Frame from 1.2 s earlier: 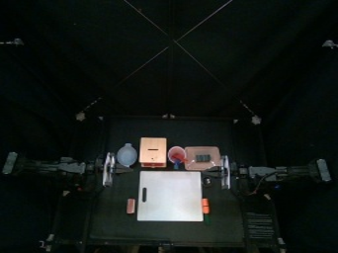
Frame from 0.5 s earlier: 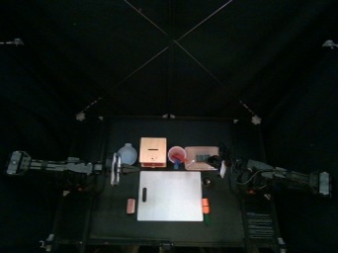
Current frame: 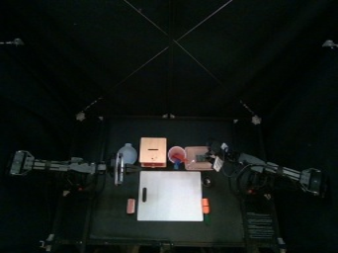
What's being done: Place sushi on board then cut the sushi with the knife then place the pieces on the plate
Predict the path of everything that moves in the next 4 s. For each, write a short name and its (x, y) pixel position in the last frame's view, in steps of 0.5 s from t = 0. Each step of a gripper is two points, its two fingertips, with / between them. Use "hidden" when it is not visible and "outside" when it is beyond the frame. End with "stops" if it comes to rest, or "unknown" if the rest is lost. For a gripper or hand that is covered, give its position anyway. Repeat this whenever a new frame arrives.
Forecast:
dark green sushi roll: (203, 158) (203, 158) (203, 158) (203, 158) (202, 159) (201, 160) (201, 160) (199, 168) (194, 177)
right gripper: (200, 158)/(201, 156) (200, 160)/(201, 155) (200, 161)/(201, 155) (199, 162)/(201, 155) (199, 162)/(201, 156) (198, 162)/(201, 156) (198, 163)/(201, 157) (196, 170)/(199, 165) (191, 179)/(194, 174)

